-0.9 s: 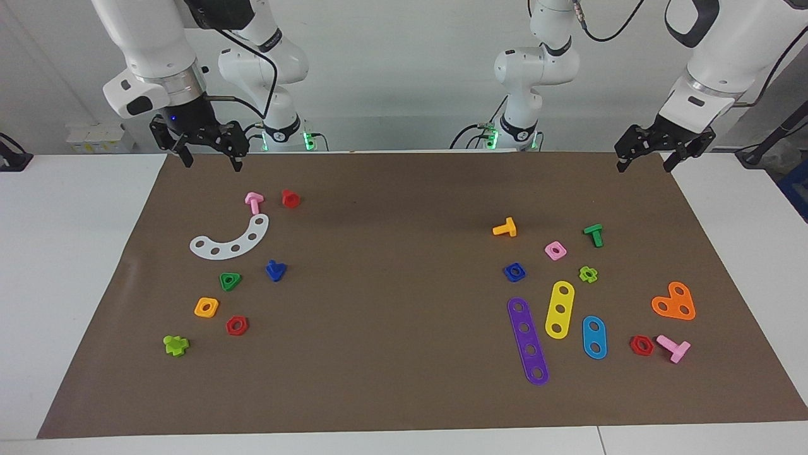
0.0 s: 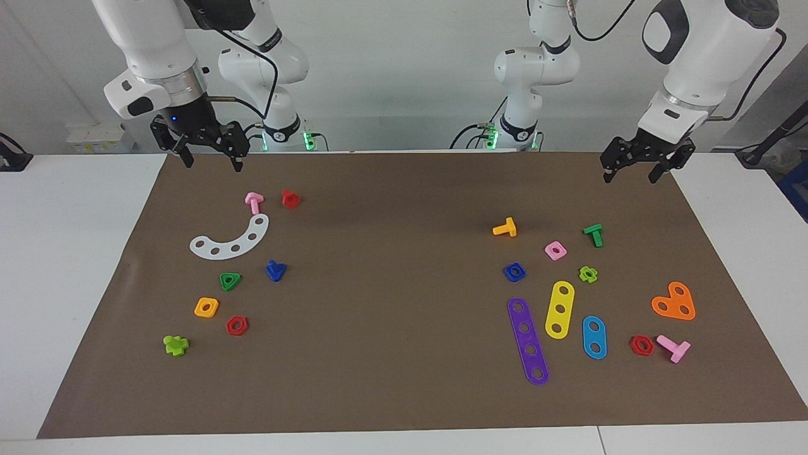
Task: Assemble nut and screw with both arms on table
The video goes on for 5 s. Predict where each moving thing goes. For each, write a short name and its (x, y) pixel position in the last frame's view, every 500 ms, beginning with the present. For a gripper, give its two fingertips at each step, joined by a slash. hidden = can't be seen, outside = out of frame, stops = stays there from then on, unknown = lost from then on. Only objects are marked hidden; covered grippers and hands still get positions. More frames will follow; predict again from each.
blue screw: (276, 270) (276, 270) (276, 270) (276, 270) (276, 270) (278, 270) (314, 266) (377, 254) (386, 253) stops
blue square nut: (514, 272) (514, 272) (514, 272) (515, 272) (515, 271) (515, 270) (520, 269) (491, 268) (465, 267) (440, 261) (416, 254)
robot's left gripper: (610, 179)/(652, 178) (576, 204)/(612, 200) (528, 252)/(560, 244) (509, 281)/(534, 272) (509, 276)/(523, 271) (507, 275)/(522, 270) (511, 274)/(527, 269) (481, 272)/(496, 266) (448, 271)/(462, 264) (431, 269)/(446, 262) (404, 257)/(418, 250)
robot's right gripper: (191, 164)/(237, 169) (202, 198)/(245, 202) (217, 229)/(257, 230) (242, 272)/(277, 269) (263, 272)/(289, 268) (271, 271)/(279, 270) (331, 261)/(338, 261) (379, 254)/(386, 254) (381, 253)/(388, 253) (368, 252)/(393, 250) (312, 225)/(350, 229)

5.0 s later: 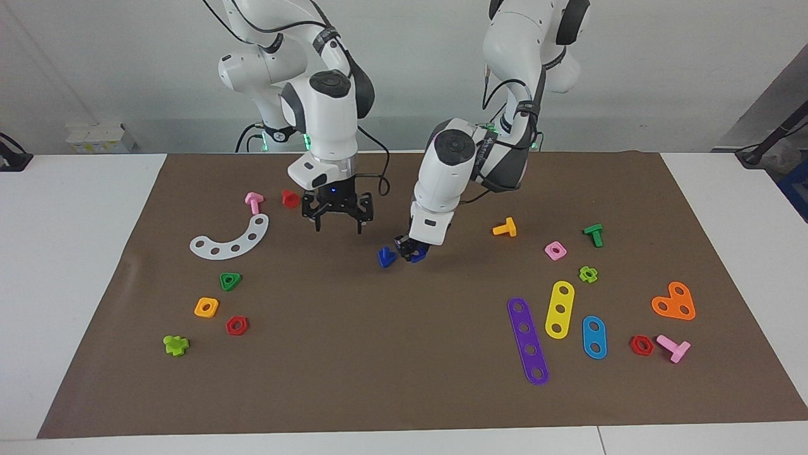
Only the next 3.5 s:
blue square nut: (415, 254) (389, 246) stops
robot's left gripper: (403, 257)/(417, 249) (376, 249)/(390, 242) (378, 255)/(392, 248) (378, 254)/(392, 247) (378, 253)/(392, 246) (382, 262)/(410, 247) (467, 235)/(499, 222) (555, 193)/(592, 188)
robot's right gripper: (310, 224)/(348, 228) (227, 201)/(267, 206) (187, 185)/(230, 191) (188, 182)/(233, 186) stops

